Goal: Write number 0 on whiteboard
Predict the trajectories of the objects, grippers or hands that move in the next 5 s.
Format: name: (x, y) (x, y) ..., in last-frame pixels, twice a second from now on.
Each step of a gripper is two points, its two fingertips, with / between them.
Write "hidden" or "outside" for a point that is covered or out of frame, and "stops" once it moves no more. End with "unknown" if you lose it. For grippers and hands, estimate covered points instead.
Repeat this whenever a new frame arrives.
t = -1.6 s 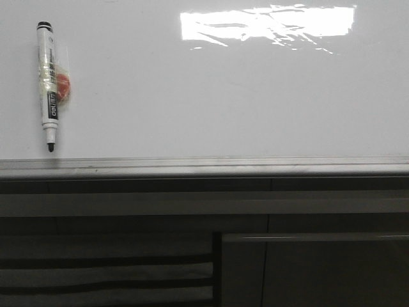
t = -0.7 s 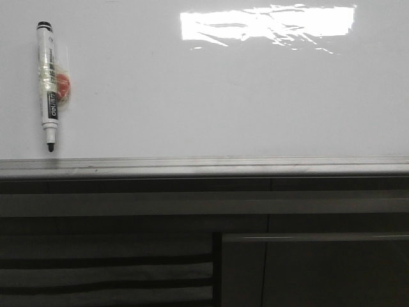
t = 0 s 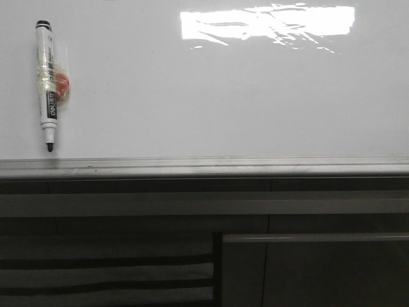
white marker with taped red magnet: (49, 87) (49, 87) (49, 87) (49, 87) (49, 87) (87, 85) (184, 79) (187, 90) stops
left gripper: outside outside outside (68, 115)/(21, 124) (84, 123)/(42, 133) (102, 115)/(91, 120) (173, 137)/(153, 114) (158, 151)/(142, 117) stops
right gripper: outside outside outside outside outside outside outside (370, 21)/(385, 34) (231, 29)/(263, 42) (214, 51)/(237, 59) (196, 72)/(211, 75)

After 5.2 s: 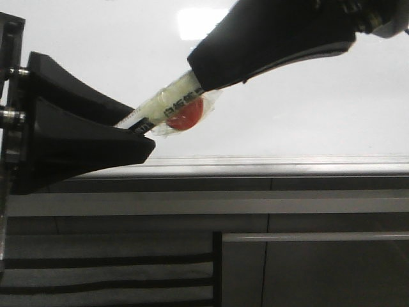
white marker with taped red magnet: (183, 92) (174, 98) (178, 87) (193, 63) (193, 54) (217, 62) (240, 69) (235, 84) (170, 58) (206, 119) (224, 162)
left gripper: (153, 150)/(136, 116) (158, 149)/(128, 72) outside outside outside outside outside outside outside outside outside
right gripper: (196, 74)/(210, 75) (190, 77)/(204, 79) (194, 67)/(208, 72) (207, 47)/(219, 51) (205, 40)/(217, 44) (230, 57)/(241, 56) (254, 74)/(264, 67) (249, 96)/(261, 83) (186, 71)/(201, 59) (236, 131)/(245, 116) (261, 170)/(269, 153)

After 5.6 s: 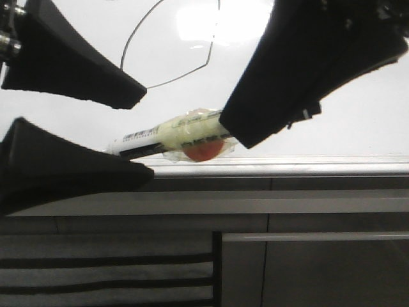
white marker with taped red magnet: (196, 128) (189, 123) (182, 116) (68, 11) (15, 22) (34, 45) (31, 44) (29, 42) stops
left gripper: (152, 176)/(143, 96) (150, 160)/(143, 125) (147, 155)/(139, 122) (72, 40)/(60, 35) (23, 52)/(8, 49) (47, 58)/(45, 79) (49, 61)/(42, 68) (51, 65)/(38, 56) (23, 55)/(15, 51) outside outside
right gripper: (234, 133)/(244, 119) (222, 123)/(233, 110) (179, 102)/(240, 102) outside outside outside outside outside outside outside outside

